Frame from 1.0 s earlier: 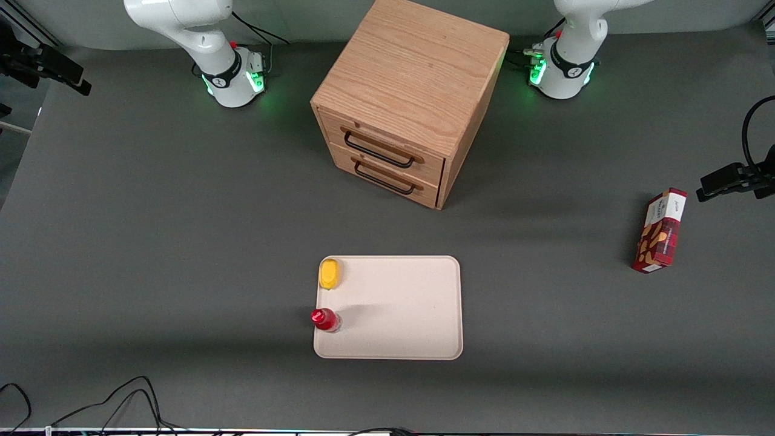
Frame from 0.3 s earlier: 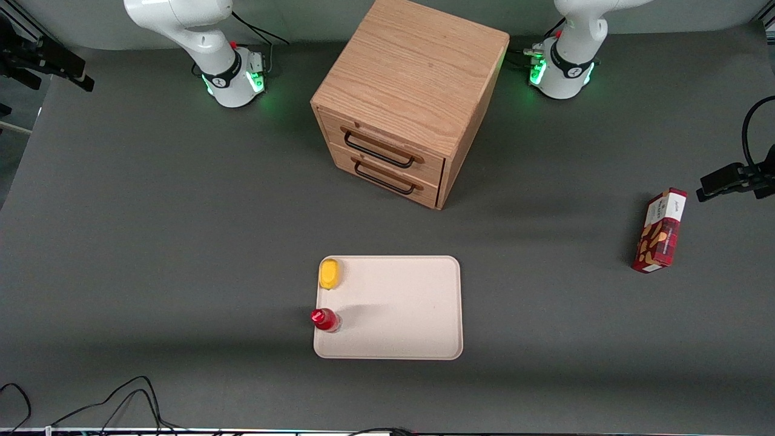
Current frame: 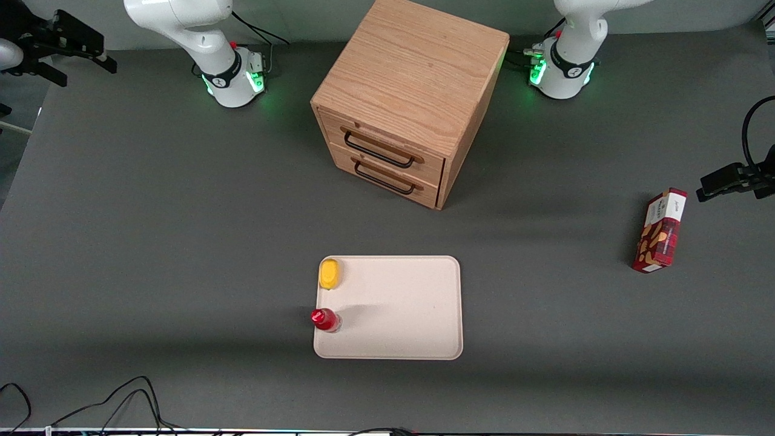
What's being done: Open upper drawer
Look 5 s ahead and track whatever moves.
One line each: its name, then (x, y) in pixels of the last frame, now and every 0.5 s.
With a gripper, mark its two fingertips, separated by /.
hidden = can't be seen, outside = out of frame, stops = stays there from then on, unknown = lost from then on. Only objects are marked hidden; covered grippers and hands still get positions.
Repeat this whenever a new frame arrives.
wooden upper drawer with black handle: (406, 103) (406, 103) (406, 103) (406, 103) (406, 103) (398, 118) (388, 137) (378, 156) (375, 162) stops
left gripper: (115, 69)/(65, 84) (208, 62)/(179, 111) (310, 125)/(291, 171) (341, 134)/(329, 163) (372, 143)/(367, 156) (368, 162)/(364, 171) (356, 182)/(352, 191) (344, 202)/(340, 211) (341, 215)/(332, 230) (336, 227)/(322, 249) (285, 199)/(255, 238)

